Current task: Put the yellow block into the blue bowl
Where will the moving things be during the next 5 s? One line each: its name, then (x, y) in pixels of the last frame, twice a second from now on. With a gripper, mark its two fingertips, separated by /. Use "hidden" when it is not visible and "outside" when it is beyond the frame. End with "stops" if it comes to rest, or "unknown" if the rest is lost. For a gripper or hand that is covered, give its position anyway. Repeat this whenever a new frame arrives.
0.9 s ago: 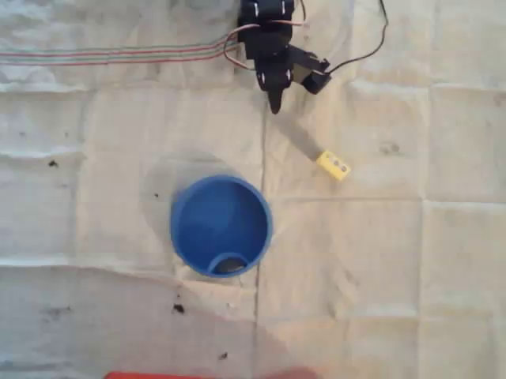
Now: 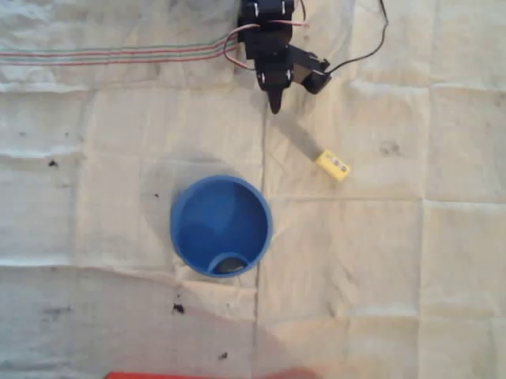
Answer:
gripper: (274, 111)/(274, 111) (274, 111)/(274, 111) (278, 115)/(278, 115) (302, 120)/(302, 120) (321, 141)/(321, 141) (321, 148)/(332, 142) (310, 157)/(336, 143) (309, 176)/(335, 163) (324, 177)/(348, 162) (323, 175)/(346, 160) (322, 173)/(328, 169)

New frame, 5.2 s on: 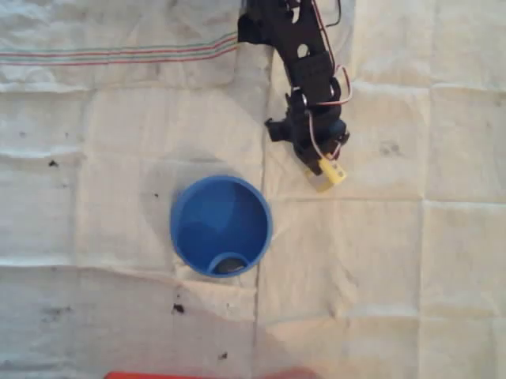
yellow block: (330, 170) (338, 188) (269, 209) (211, 206) (207, 201) stops
gripper: (322, 173)/(327, 170) (332, 187)/(338, 186) (263, 209)/(269, 210) (201, 200)/(206, 203) (203, 202)/(221, 212) (220, 180)/(221, 181) (267, 136)/(267, 136) (288, 116)/(288, 116) (294, 113)/(294, 113) (300, 106)/(300, 106) (300, 106)/(300, 106)

